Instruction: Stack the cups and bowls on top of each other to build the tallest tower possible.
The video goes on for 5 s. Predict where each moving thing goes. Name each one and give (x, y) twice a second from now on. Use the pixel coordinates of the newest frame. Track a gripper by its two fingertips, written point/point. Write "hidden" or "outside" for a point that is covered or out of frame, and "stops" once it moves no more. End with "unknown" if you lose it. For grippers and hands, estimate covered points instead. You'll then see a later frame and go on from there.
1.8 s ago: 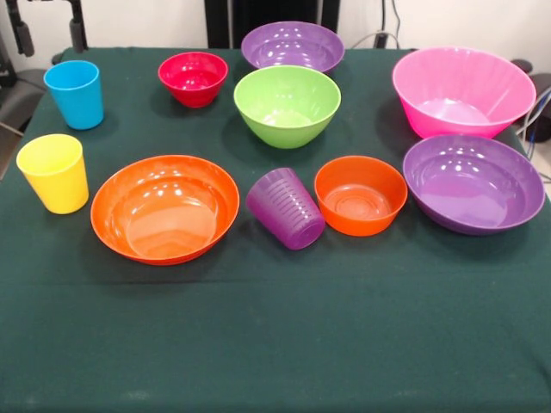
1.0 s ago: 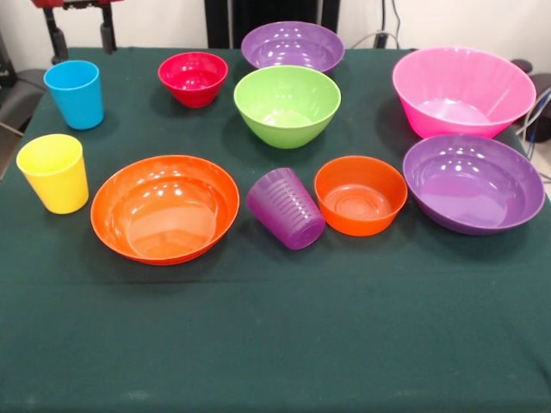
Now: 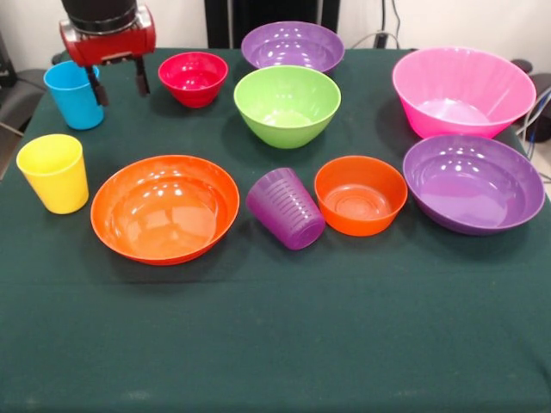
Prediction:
blue cup: (76, 94) (76, 94) (76, 94) (76, 94) (76, 94) (76, 94) (76, 94) (63, 70) (73, 65) (90, 62) (104, 59)
robot gripper: (103, 105)/(145, 95) (103, 106)/(144, 96) (84, 93)/(128, 84) (48, 62)/(96, 55) (55, 59)/(99, 52) (58, 59)/(101, 52) (81, 78)/(121, 70) (98, 98)/(135, 89) (105, 114)/(139, 103) (106, 120)/(142, 109) (137, 135)/(174, 122)

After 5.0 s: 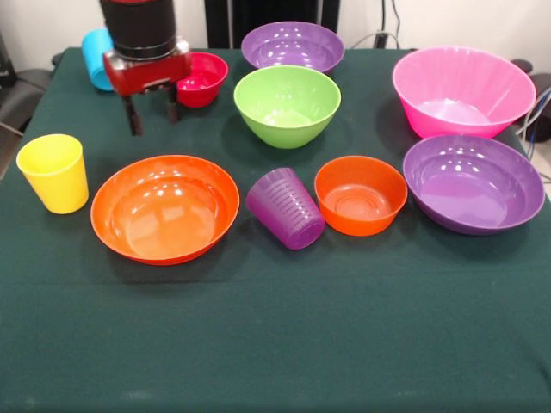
wide orange bowl: (164, 209) (164, 209) (164, 209) (164, 209) (164, 209) (164, 209) (164, 209) (164, 209) (177, 192) (191, 178) (199, 172)
green bowl: (287, 106) (287, 106) (287, 106) (287, 106) (287, 106) (287, 106) (287, 106) (287, 106) (287, 106) (292, 104) (297, 102)
robot gripper: (137, 135)/(174, 122) (155, 142)/(195, 131) (160, 168)/(203, 157) (154, 206)/(199, 194) (158, 230)/(204, 217) (155, 230)/(201, 217) (134, 210)/(182, 199) (160, 188)/(203, 176) (205, 177)/(242, 164) (230, 161)/(266, 150) (242, 151)/(278, 142)

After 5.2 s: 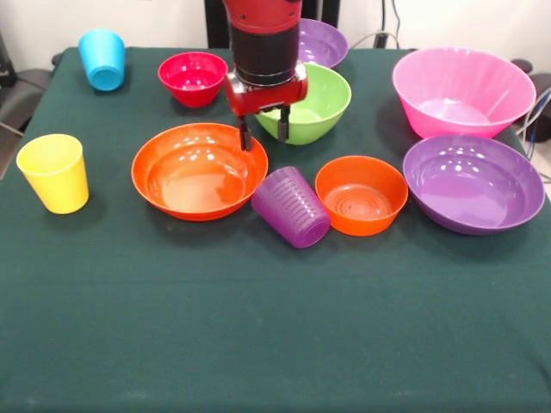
ribbed purple cup: (291, 206) (291, 206) (291, 206) (291, 206) (291, 206) (291, 206) (291, 206) (291, 206) (290, 207) (287, 209) (277, 215)
robot gripper: (246, 150)/(283, 141) (277, 153)/(316, 140) (308, 150)/(344, 133) (349, 150)/(379, 129) (371, 155)/(395, 135) (367, 163)/(390, 143) (341, 183)/(366, 167) (334, 195)/(361, 179) (325, 193)/(352, 176) (309, 188)/(338, 169) (311, 180)/(338, 162)

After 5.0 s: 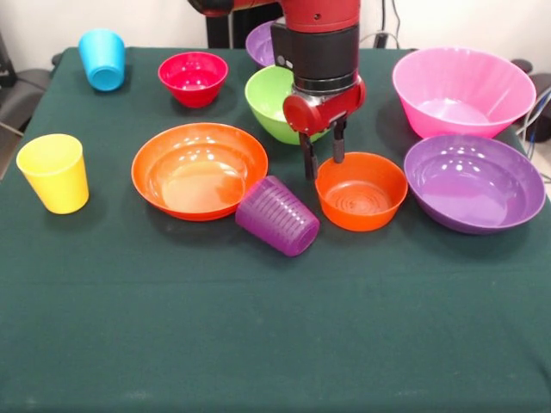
ribbed purple cup: (276, 216) (283, 211) (289, 206) (290, 206) (290, 206) (290, 206) (290, 206) (290, 206) (291, 206) (288, 203) (280, 200)
robot gripper: (312, 179)/(338, 162) (309, 180)/(336, 163) (308, 181)/(334, 164) (302, 176)/(329, 161) (282, 168)/(312, 156) (279, 168)/(308, 157) (281, 171)/(310, 158) (286, 175)/(315, 160) (288, 175)/(318, 161) (283, 172)/(316, 159) (273, 166)/(308, 156)

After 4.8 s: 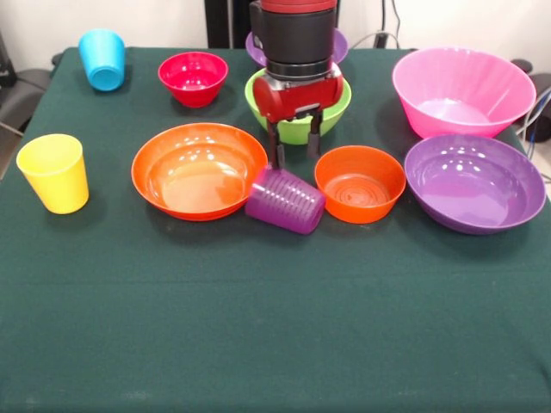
ribbed purple cup: (284, 200) (277, 200) (272, 200) stops
robot gripper: (278, 169)/(313, 157) (267, 164)/(303, 155) (255, 154)/(291, 147) (247, 142)/(284, 135) (259, 144)/(295, 135) (271, 144)/(307, 135) (285, 145)/(320, 136) (295, 149)/(329, 137) (308, 157)/(341, 145) (341, 159)/(371, 144) (362, 159)/(393, 142)

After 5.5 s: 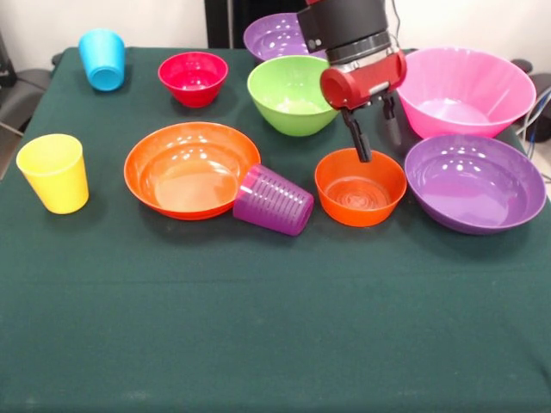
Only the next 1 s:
robot gripper: (366, 162)/(397, 145) (365, 168)/(395, 151) (356, 173)/(388, 156)

